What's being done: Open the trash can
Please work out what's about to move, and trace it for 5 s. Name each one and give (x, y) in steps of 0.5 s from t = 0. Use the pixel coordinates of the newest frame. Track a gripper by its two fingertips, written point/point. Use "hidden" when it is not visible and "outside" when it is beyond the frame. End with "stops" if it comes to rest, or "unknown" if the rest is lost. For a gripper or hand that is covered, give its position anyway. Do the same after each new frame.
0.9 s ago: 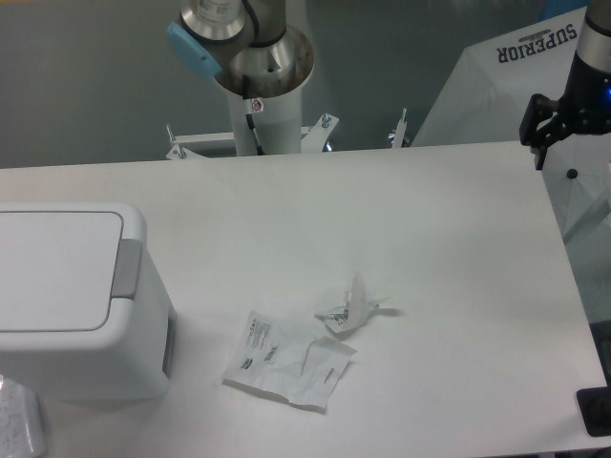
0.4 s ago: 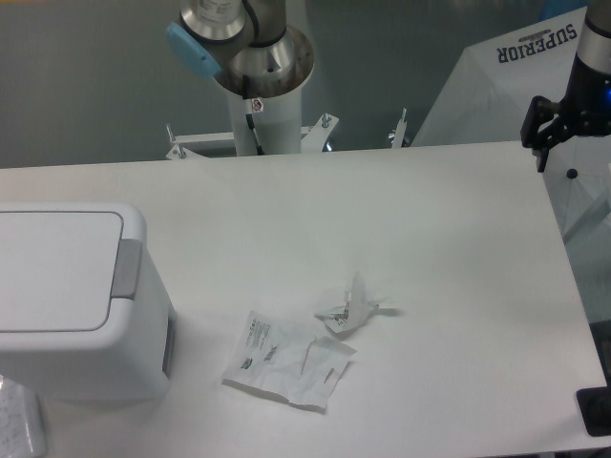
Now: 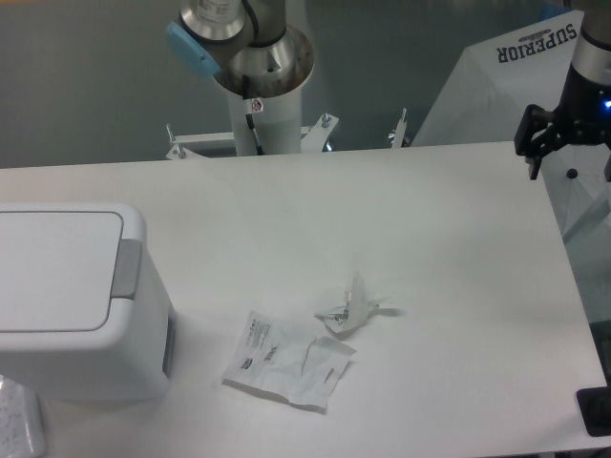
gripper: outside/(540, 175) (537, 203)/(462, 210) (396, 235)/(324, 238) (292, 267)/(216, 263) (236, 280)/(161, 273) (223, 279)/(147, 270) (221, 279)/(146, 271) (209, 280)/(134, 271) (210, 283)/(135, 274) stops

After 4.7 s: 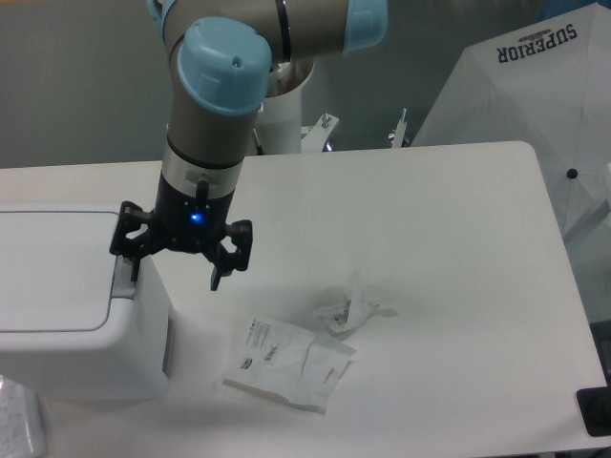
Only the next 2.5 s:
gripper: (211, 285)/(137, 276) (211, 285)/(138, 277) (211, 287)/(137, 278) (212, 286)/(138, 277) (212, 286)/(138, 278) (233, 282)/(155, 273)

